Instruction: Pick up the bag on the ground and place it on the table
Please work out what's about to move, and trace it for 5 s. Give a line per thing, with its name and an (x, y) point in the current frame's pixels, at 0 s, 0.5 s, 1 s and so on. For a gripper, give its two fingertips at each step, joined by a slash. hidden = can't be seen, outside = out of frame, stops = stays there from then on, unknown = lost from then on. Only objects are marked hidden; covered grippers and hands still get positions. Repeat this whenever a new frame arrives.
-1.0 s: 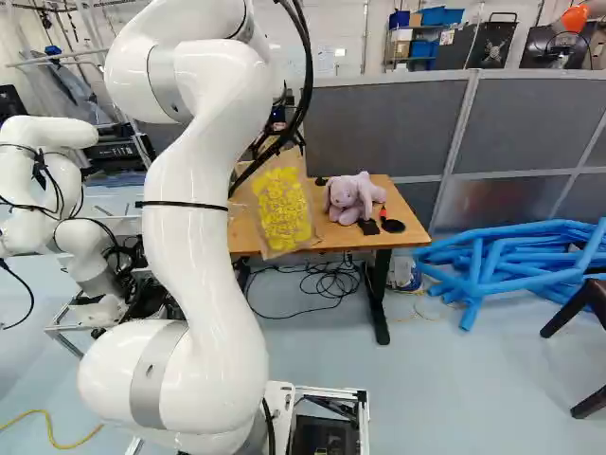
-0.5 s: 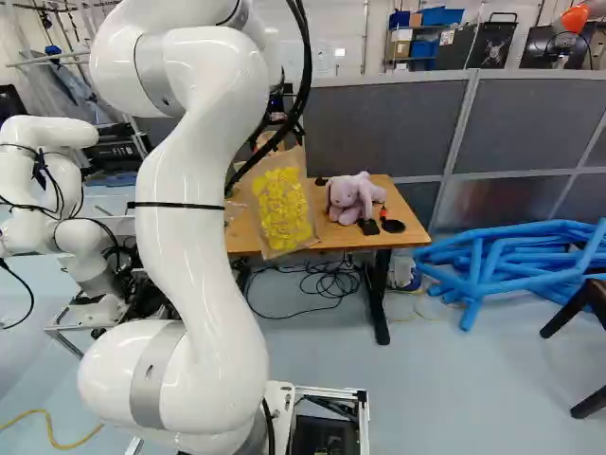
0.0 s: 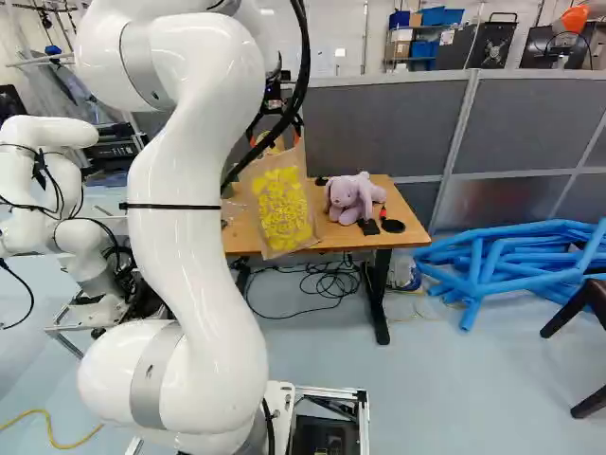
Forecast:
brown paper bag with yellow print: (277, 201) (277, 201) (277, 201) (279, 198) (282, 192) (284, 187) (290, 174) (293, 167) (295, 162) stops
black gripper with orange fingertips: (254, 147)/(296, 144) (250, 139)/(294, 136) (246, 131)/(292, 128) (244, 127)/(290, 124) stops

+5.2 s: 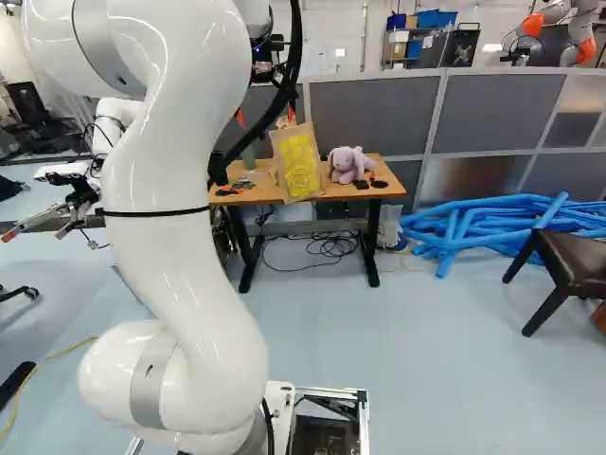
black gripper with orange fingertips: (243, 126)/(291, 122) (245, 130)/(293, 125) (250, 138)/(295, 132) (255, 150)/(299, 141) (259, 162)/(302, 152) (263, 174)/(304, 165) (264, 186)/(305, 178) (265, 198)/(305, 191) (263, 210)/(305, 204) (261, 219)/(304, 213) (260, 224)/(303, 218)

